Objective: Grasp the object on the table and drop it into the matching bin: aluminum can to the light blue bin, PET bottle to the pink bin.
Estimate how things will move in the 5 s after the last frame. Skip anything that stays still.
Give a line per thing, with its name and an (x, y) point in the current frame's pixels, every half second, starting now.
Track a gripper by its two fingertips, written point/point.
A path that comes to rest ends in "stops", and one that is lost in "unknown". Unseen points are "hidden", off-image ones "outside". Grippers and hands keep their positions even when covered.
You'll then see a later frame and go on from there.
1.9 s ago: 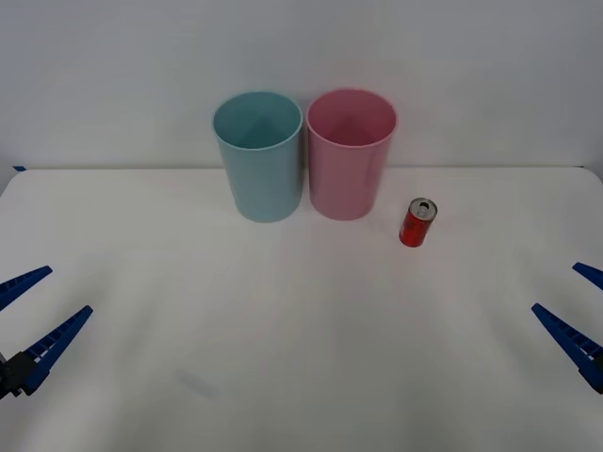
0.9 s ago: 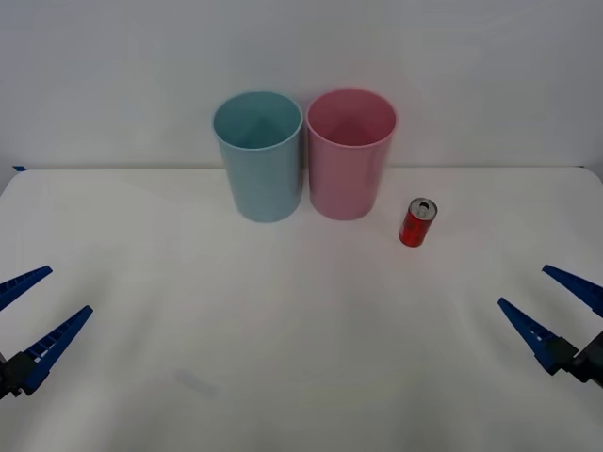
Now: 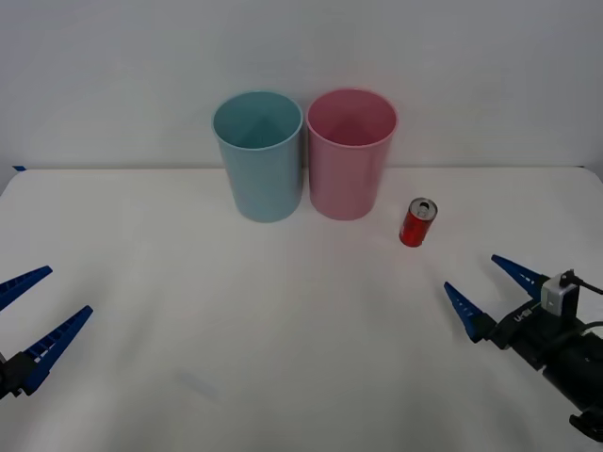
red aluminum can: (417, 222) (417, 222) (417, 222) (417, 222) (417, 222) (416, 223) (413, 223) (410, 223) (409, 219) (397, 188) (352, 142)
robot's right gripper: (452, 286)/(495, 262) (425, 270)/(470, 251) (403, 250)/(447, 236) (391, 233)/(434, 221) (386, 226)/(430, 214) (401, 222)/(414, 218) (403, 220)/(406, 219) (399, 218)/(402, 217) (394, 216)/(397, 215) (380, 183)/(383, 181) (332, 127)/(335, 125)

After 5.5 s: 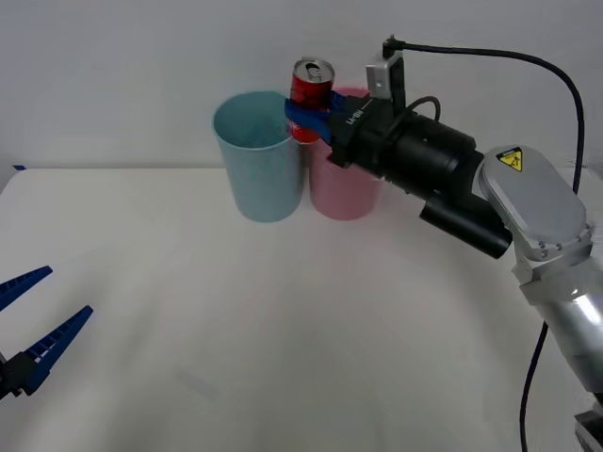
red aluminum can: (310, 100) (279, 79) (259, 72) (252, 73) hidden hidden hidden hidden hidden hidden hidden
robot's right gripper: (292, 98)/(295, 95) (264, 78)/(267, 75) (246, 70)/(250, 68) (236, 75)/(249, 68) (218, 81)/(268, 56) (236, 95)/(286, 66) (277, 141)/(321, 105) (346, 204)/(383, 162) (418, 242)/(459, 204) (478, 272)/(521, 238) (516, 312)/(555, 276)

